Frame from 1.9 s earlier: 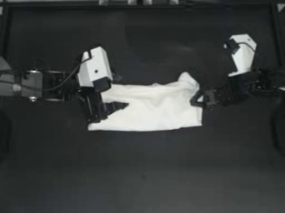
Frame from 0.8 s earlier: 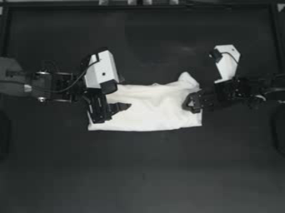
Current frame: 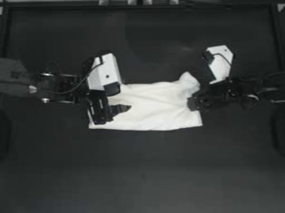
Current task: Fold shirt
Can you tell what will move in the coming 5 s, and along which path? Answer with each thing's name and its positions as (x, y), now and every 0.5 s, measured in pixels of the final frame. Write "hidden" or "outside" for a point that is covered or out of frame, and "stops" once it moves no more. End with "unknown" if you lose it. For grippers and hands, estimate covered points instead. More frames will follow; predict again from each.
white shirt: (147, 105) (145, 106) (145, 105) (148, 104) (151, 102) (153, 102) (154, 102) (154, 101) (152, 99) stops
robot's left gripper: (124, 96) (129, 104) (140, 107) (150, 109) (159, 109) (151, 99) (123, 101) (117, 105) (130, 106) (139, 104) (137, 103)
robot's right gripper: (193, 106) (189, 104) (185, 99) (182, 95) (180, 92) (188, 94) (189, 95) (187, 95) (176, 90) (159, 89) (159, 89)

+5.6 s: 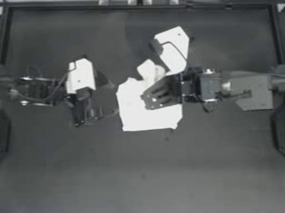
white shirt: (150, 100) (148, 100) (148, 101) (147, 101) (147, 101) (147, 101) (147, 101) (147, 101) (146, 102) (146, 103) (143, 106)
robot's left gripper: (111, 98) (100, 101) (98, 103) (94, 102) (94, 93) (118, 80) (142, 71) (146, 73) (139, 76) (133, 80) (132, 85)
robot's right gripper: (156, 90) (143, 89) (138, 94) (129, 93) (134, 91) (159, 99) (175, 102) (172, 100) (169, 104) (164, 108) (161, 116)

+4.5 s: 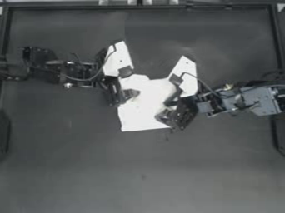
white shirt: (146, 103) (144, 106) (142, 114) (142, 122) stops
robot's left gripper: (133, 80) (132, 85) (131, 101) (129, 106) (137, 94) (135, 92) (131, 91) (131, 95) (132, 96) (130, 101) (128, 104)
robot's right gripper: (165, 108) (161, 116) (163, 132) (163, 136) (163, 130) (160, 118) (155, 119) (162, 120) (162, 117) (160, 117) (160, 121)

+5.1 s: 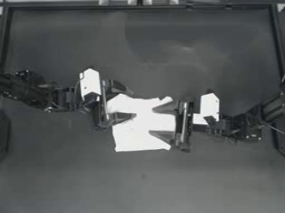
robot's left gripper: (128, 104) (131, 99) (131, 93) (132, 112) (129, 120) (123, 127) (121, 132) (122, 131) (123, 124) (121, 113) (122, 109)
robot's right gripper: (160, 121) (161, 118) (164, 104) (166, 97) (165, 97) (163, 100) (164, 103) (165, 104) (162, 103) (162, 105) (166, 111)

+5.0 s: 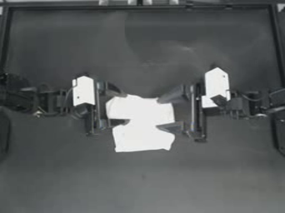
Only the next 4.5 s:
robot's left gripper: (122, 109) (122, 114) (122, 106) (112, 106) (102, 111) (90, 111) (79, 112) (68, 112) (56, 111) (46, 109)
robot's right gripper: (166, 111) (169, 112) (173, 112) (181, 110) (194, 111) (208, 110) (217, 111) (227, 108) (234, 107) (237, 107)

